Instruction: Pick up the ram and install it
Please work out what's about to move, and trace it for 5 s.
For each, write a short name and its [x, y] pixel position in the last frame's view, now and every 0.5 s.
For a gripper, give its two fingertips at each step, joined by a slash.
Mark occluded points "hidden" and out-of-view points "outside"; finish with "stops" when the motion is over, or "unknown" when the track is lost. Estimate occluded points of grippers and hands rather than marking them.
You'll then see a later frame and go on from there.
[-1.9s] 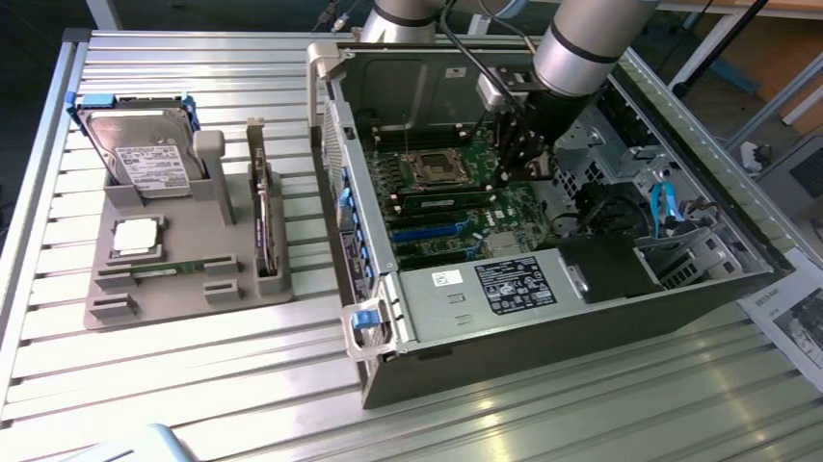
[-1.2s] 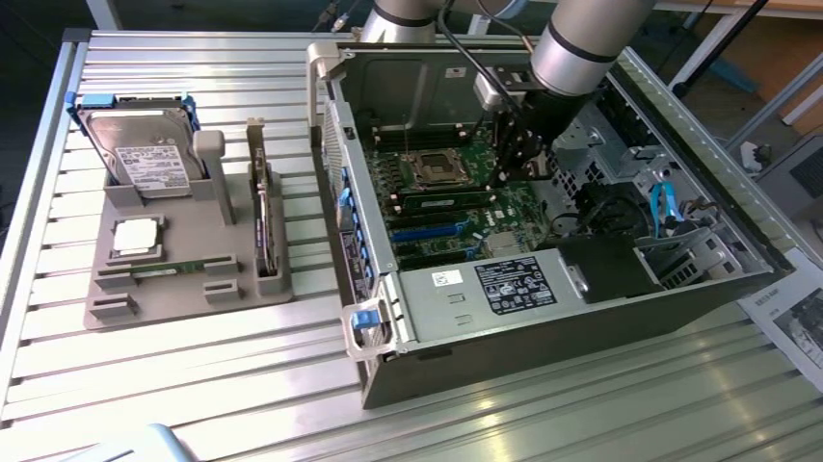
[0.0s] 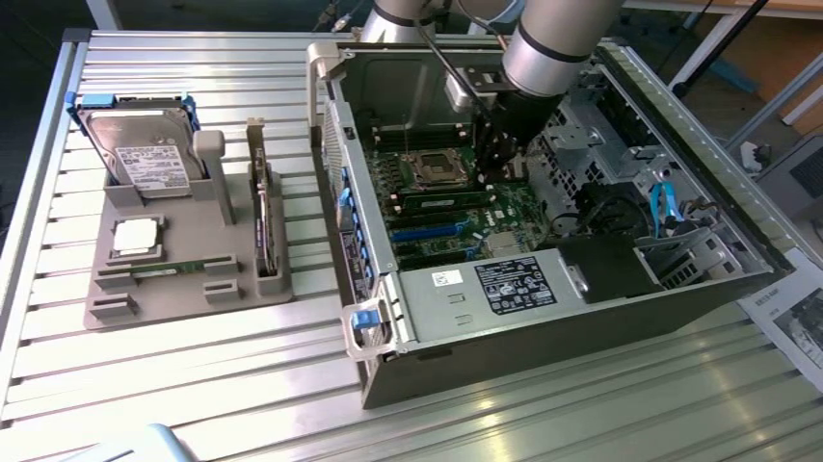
black gripper: [475, 186]/[473, 181] [464, 187]/[463, 182] [457, 187]/[455, 182] [454, 187]/[452, 182] [452, 188]/[451, 183] [451, 188]/[450, 183] stops

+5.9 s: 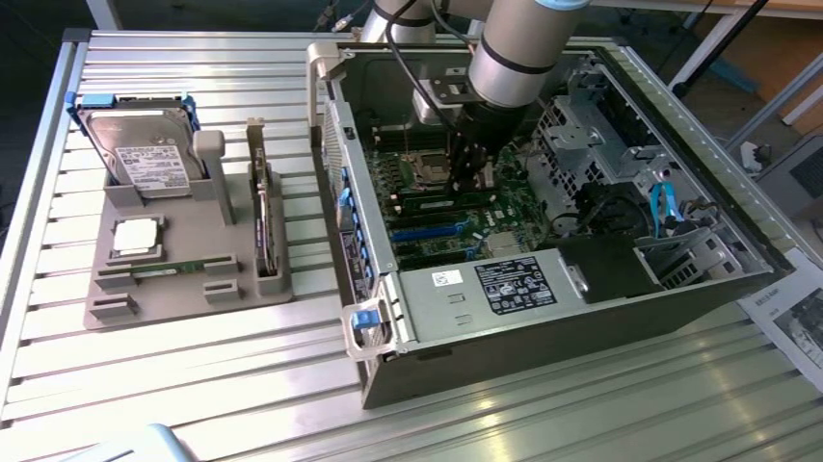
black gripper: [449, 195]/[447, 190] [449, 195]/[447, 190] [450, 193]/[449, 188] [451, 190]/[449, 185] [449, 188]/[448, 183] [442, 188]/[441, 183] [434, 188]/[433, 183] [426, 189]/[425, 184] [418, 190]/[416, 184] [412, 191]/[411, 186] [410, 193]/[409, 187]

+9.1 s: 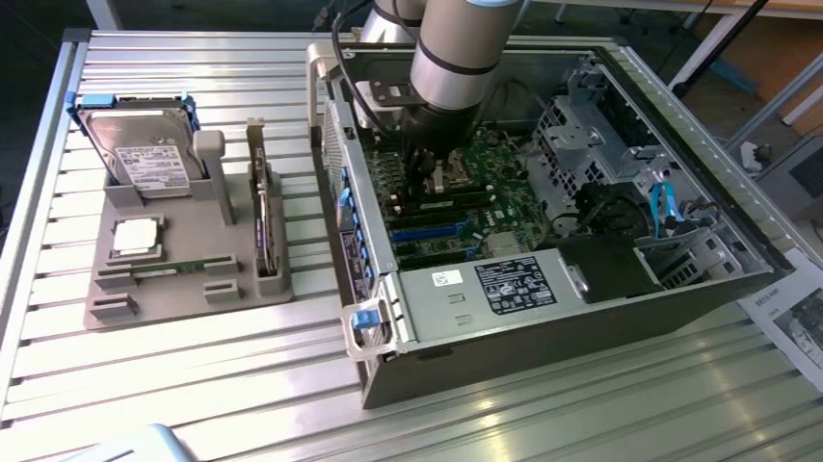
black gripper: [408, 199]/[406, 194] [408, 201]/[406, 195] [408, 200]/[407, 195] [409, 197]/[407, 192] [409, 195]/[408, 189] [410, 192]/[409, 187] [411, 188]/[409, 183] [411, 184]/[410, 178] [412, 182]/[411, 177] [416, 181]/[414, 176] [423, 181]/[421, 176]

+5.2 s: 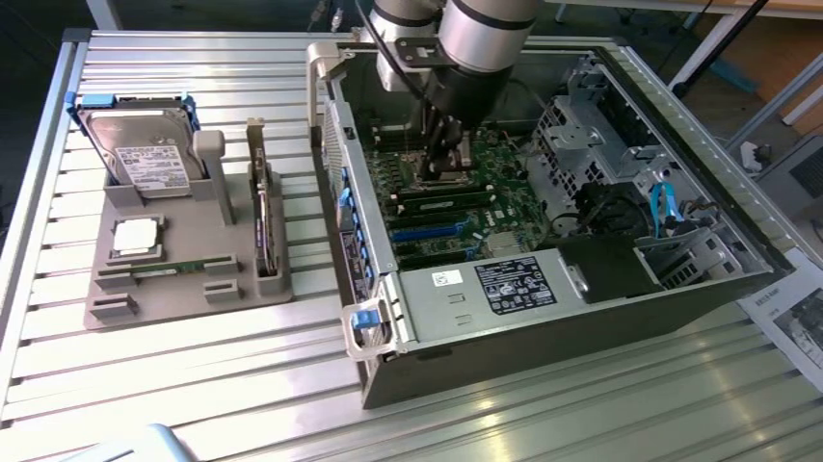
black gripper: [426, 181]/[424, 176] [438, 179]/[436, 174] [449, 178]/[447, 173] [459, 177]/[458, 172] [462, 173]/[461, 168] [466, 170]/[464, 164] [469, 166]/[467, 161] [472, 162]/[471, 157] [476, 155]/[475, 150] [481, 145]/[480, 140] [485, 136]/[484, 131]

